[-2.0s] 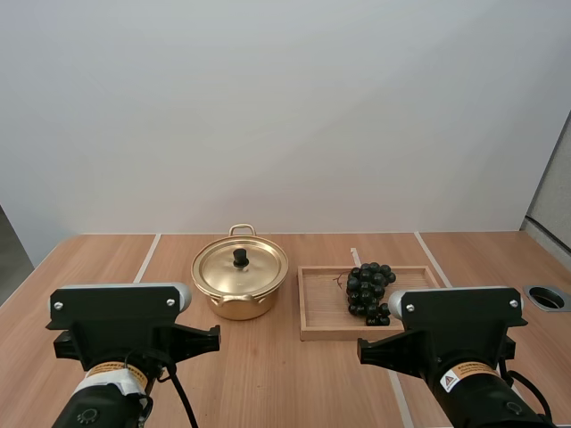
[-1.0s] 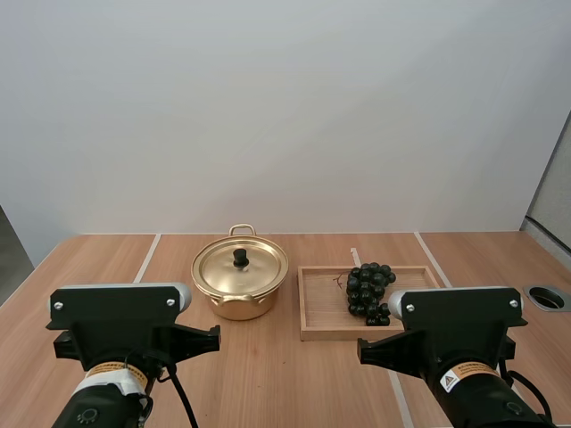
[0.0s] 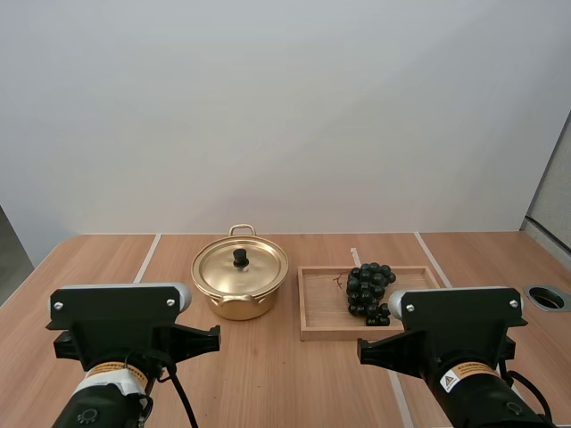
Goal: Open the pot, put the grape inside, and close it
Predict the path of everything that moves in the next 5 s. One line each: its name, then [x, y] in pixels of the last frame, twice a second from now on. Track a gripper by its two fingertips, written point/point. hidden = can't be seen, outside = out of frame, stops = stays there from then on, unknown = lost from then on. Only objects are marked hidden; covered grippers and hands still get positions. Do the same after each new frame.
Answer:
robot's left gripper: [162, 301]/[162, 301] [162, 301]/[162, 301] [162, 301]/[162, 301] [162, 301]/[162, 301] [162, 301]/[162, 301] [162, 301]/[162, 301] [162, 301]/[162, 301] [162, 301]/[162, 301] [162, 301]/[162, 301] [162, 301]/[162, 301] [135, 191]/[135, 191]
robot's right gripper: [410, 313]/[410, 313] [410, 313]/[410, 313] [410, 313]/[410, 313] [410, 313]/[410, 313] [410, 313]/[410, 313] [410, 313]/[410, 313] [410, 313]/[410, 313] [410, 313]/[410, 313] [410, 313]/[410, 313] [411, 306]/[411, 306] [428, 195]/[428, 195]

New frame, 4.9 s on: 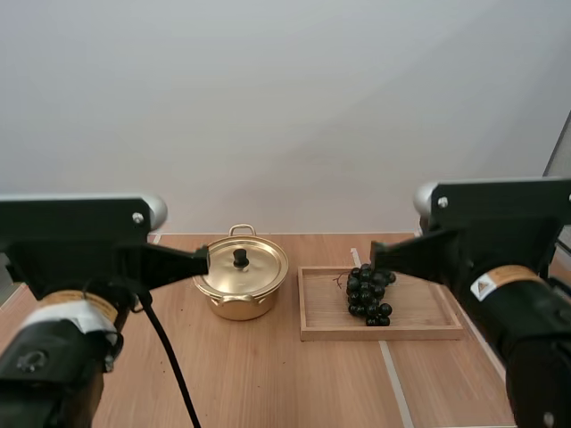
gold pot lid with black knob: [240, 266] [240, 266] [240, 266] [240, 266] [240, 266] [240, 266] [240, 266] [240, 266] [240, 266] [240, 266] [239, 240]
robot's left gripper: [140, 216]/[140, 216] [130, 158]/[130, 158] [137, 158]/[137, 158] [137, 153]/[137, 153] [161, 142]/[201, 165] [187, 195]/[226, 218] [221, 209]/[255, 229] [228, 224]/[260, 239] [229, 244]/[260, 257] [236, 253]/[252, 259] [238, 238]/[249, 243]
robot's right gripper: [429, 214]/[429, 214] [415, 161]/[415, 161] [411, 166]/[411, 166] [413, 169]/[413, 169] [399, 175]/[431, 166] [389, 176]/[441, 159] [380, 204]/[426, 190] [379, 204]/[425, 191] [379, 204]/[425, 191] [379, 204]/[425, 191] [379, 217]/[425, 203]

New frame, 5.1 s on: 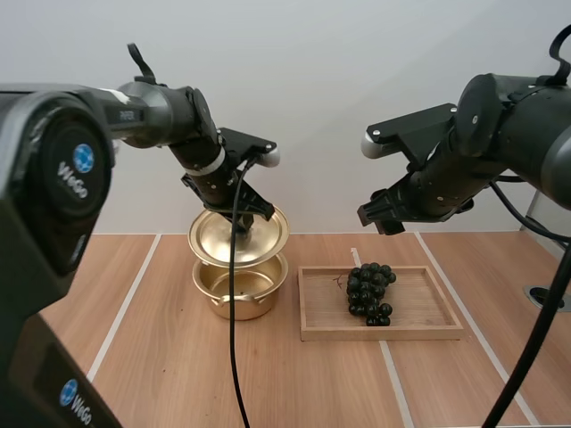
gold pot lid with black knob: [238, 234] [230, 147] [223, 113] [220, 95] [221, 87] [221, 87] [221, 86] [214, 52] [200, 0] stops
bunch of dark grapes: [369, 292] [369, 292] [369, 292] [369, 292] [369, 293] [370, 295] [373, 284] [376, 267] [346, 225] [288, 231] [255, 248]
robot's left gripper: [238, 226]/[249, 231] [226, 129]/[241, 137] [213, 84]/[231, 94] [207, 67]/[227, 78] [213, 66]/[233, 76] [213, 66]/[233, 76] [213, 65]/[233, 75] [204, 27]/[226, 38] outside outside outside
robot's right gripper: [380, 222]/[426, 208] [374, 262]/[417, 250] [360, 281]/[401, 274] [356, 297]/[395, 291] [351, 311]/[387, 306] [355, 311]/[376, 308] [358, 296]/[378, 293] [363, 276]/[383, 272] [331, 237]/[350, 233] [276, 245]/[293, 238] [245, 262]/[260, 255]

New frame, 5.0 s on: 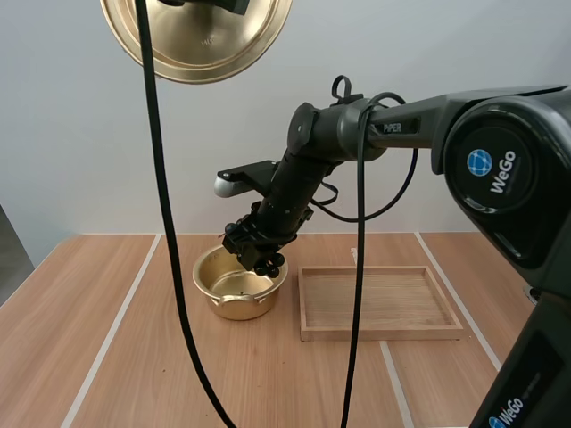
gold pot lid with black knob: [195, 0] [188, 0] [186, 0] [185, 0] stops
bunch of dark grapes: [255, 248] [242, 256] [240, 267] [239, 271] stops
robot's right gripper: [245, 262]/[260, 255] [233, 270]/[248, 263] [233, 282]/[247, 276] [234, 289]/[248, 282] [236, 297]/[249, 290] [236, 297]/[249, 290] [228, 298]/[254, 285] [226, 286]/[253, 273] [223, 271]/[251, 258] [233, 241]/[261, 224] [276, 183]/[307, 168]

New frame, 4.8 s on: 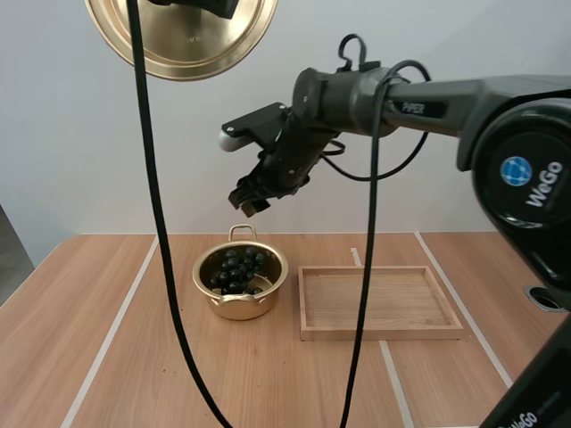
gold pot lid with black knob: [181, 0] [183, 0] [200, 37] [221, 128] [229, 189] [232, 222] [235, 246] [237, 253] [239, 258] [239, 264] [238, 266]
robot's left gripper: outside outside [188, 8]/[212, 19] [214, 107]/[232, 115] [225, 171]/[240, 177] [230, 210]/[243, 215] [233, 227]/[246, 232] [236, 237]/[248, 241] [236, 238]/[248, 243] [237, 248]/[250, 252] [237, 249]/[249, 253]
robot's right gripper: [245, 209]/[274, 193] [337, 141]/[374, 129] [396, 87]/[444, 76] [429, 67]/[431, 67] [430, 68]/[430, 68] [430, 68]/[430, 68] [429, 71]/[429, 71] stops

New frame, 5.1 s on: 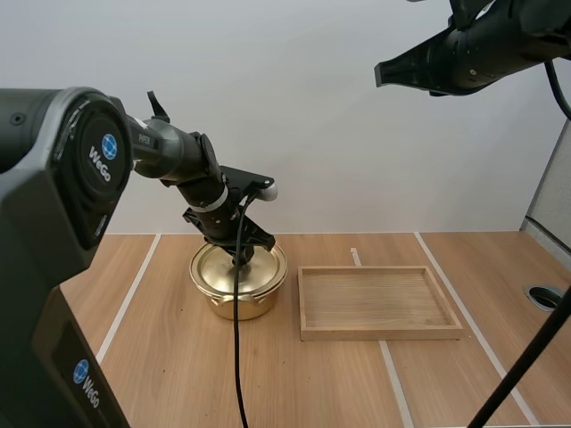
robot's left gripper: [235, 248]/[251, 254] [227, 234]/[260, 246] [215, 132]/[253, 147] [215, 43]/[217, 44] outside [143, 54]/[143, 54] [149, 178]/[149, 178] [179, 254]/[179, 254] [185, 293]/[185, 293] [184, 302]/[184, 302] [167, 287]/[167, 287]
robot's right gripper: [427, 76]/[428, 76] [427, 77]/[427, 77] [427, 78]/[427, 78] [424, 78]/[424, 78] [393, 87]/[393, 87] [396, 139]/[396, 139] [395, 204]/[395, 204] [395, 269]/[395, 269] [394, 308]/[394, 308] [397, 322]/[397, 322] [398, 324]/[399, 324]

